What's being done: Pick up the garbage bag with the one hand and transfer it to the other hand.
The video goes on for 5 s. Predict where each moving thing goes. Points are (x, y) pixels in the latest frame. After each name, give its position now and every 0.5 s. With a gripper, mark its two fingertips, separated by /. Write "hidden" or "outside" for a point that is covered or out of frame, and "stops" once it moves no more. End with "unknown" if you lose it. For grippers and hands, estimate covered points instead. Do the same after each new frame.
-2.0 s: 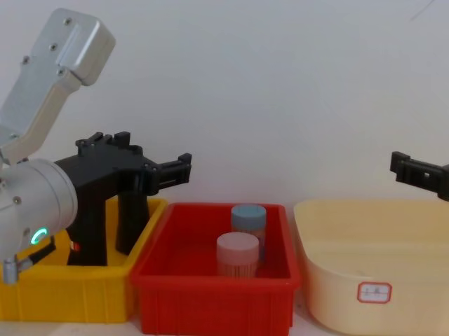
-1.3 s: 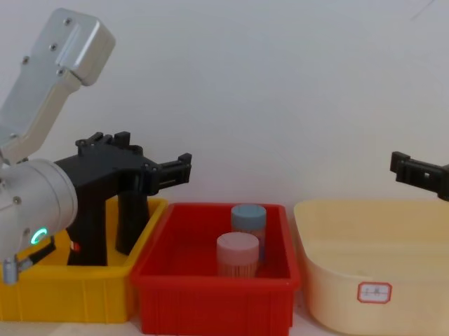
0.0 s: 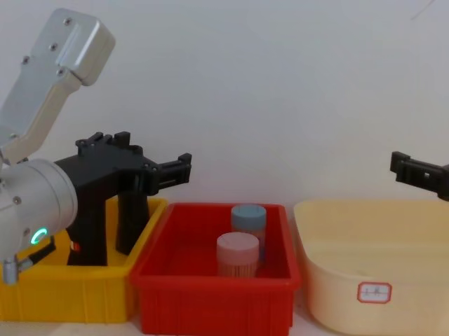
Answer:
robot's left gripper: (132, 135)/(191, 159) (136, 133)/(194, 158) (123, 73)/(182, 96) (52, 72)/(110, 93) (11, 133)/(68, 148) (22, 165)/(77, 176) (43, 182)/(95, 189) (57, 189)/(107, 196) (70, 186)/(119, 193) (74, 185)/(122, 192) (75, 185)/(123, 192)
robot's right gripper: (392, 157)/outside (388, 153)/outside (358, 105)/(416, 99) (316, 89)/(365, 87) (303, 103)/(349, 103) (297, 110)/(342, 111) (288, 111)/(334, 111) (282, 114)/(327, 114) (272, 143)/(314, 141) (246, 197)/(286, 192) (228, 211)/(267, 205)

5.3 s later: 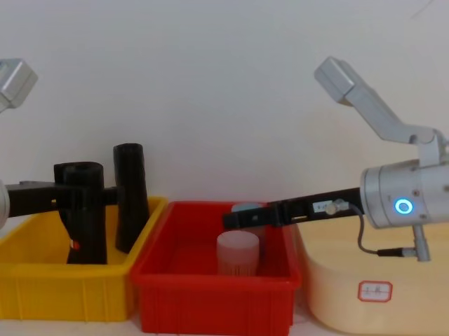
black garbage bag roll: (83, 225) (83, 225) (83, 225) (83, 225) (83, 225) (83, 225) (83, 225) (85, 206) (107, 147) (150, 84) (231, 88)
pink-lidded toothpick jar: (238, 266) (238, 266) (238, 266) (238, 266) (237, 266) (237, 266) (237, 266) (236, 248) (261, 185) (313, 108) (404, 98)
robot's left gripper: (75, 185)/(124, 192) (75, 185)/(124, 192) (75, 185)/(124, 192) (75, 185)/(124, 192) (75, 185)/(124, 192) (78, 185)/(121, 191) (87, 186)/(113, 190) (87, 178)/(110, 181) (95, 99)/(119, 101) (142, 40)/(166, 38) (222, 48)/(244, 43)
robot's right gripper: (220, 220)/(258, 212) (214, 231)/(252, 220) (210, 242)/(248, 228) (210, 245)/(245, 231) (215, 244)/(240, 234) (215, 244)/(240, 234) (215, 244)/(240, 235) (214, 235)/(240, 226) (228, 154)/(254, 149) (295, 74)/(322, 71) (389, 58)/(419, 54)

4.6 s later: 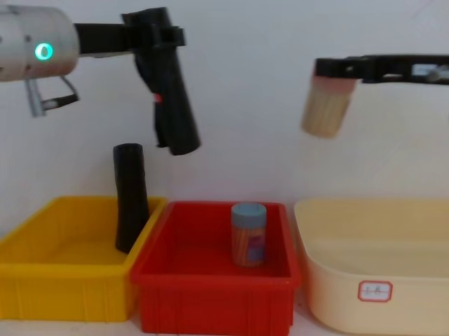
black garbage bag roll: (164, 81) (248, 90) (318, 87) (347, 101) (369, 128) (392, 135) (410, 133) (416, 132) (421, 130) (429, 132) (429, 133)
pink-lidded toothpick jar: (329, 99) (423, 97) hidden hidden (441, 259) stops
robot's left gripper: (156, 39)/(180, 36) (239, 50)/(262, 45) (310, 48)/(333, 42) (342, 58)/(367, 53) (363, 91)/(389, 88) (386, 93)/(413, 90) (410, 87)/(438, 85) (415, 90)/(444, 88) (420, 85)/outside (436, 85)/outside (430, 90)/outside
robot's right gripper: (313, 65)/(341, 62) (406, 62)/(437, 58) outside outside outside outside (441, 156)/outside (437, 160)/outside (424, 157)/outside (425, 154)/outside (418, 152)/outside

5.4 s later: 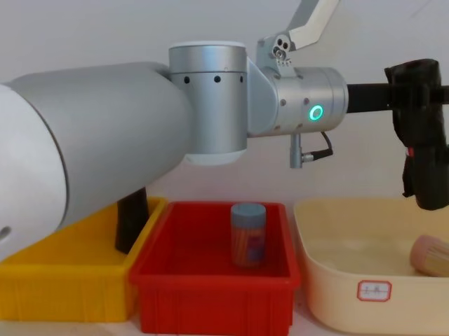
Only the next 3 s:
black garbage bag roll: (423, 133) (420, 132) (420, 132) (414, 169) (410, 226) (412, 226) (405, 226)
robot's left gripper: (421, 91)/outside (417, 92)/(447, 92) (416, 92)/(446, 93) (413, 93)/(448, 93) (401, 92)/outside stops
robot's right gripper: (412, 152)/(445, 148) (411, 152)/(440, 148) (411, 151)/(437, 148) (411, 151)/(437, 148) (417, 150)/(443, 147) (430, 150)/outside (436, 150)/outside

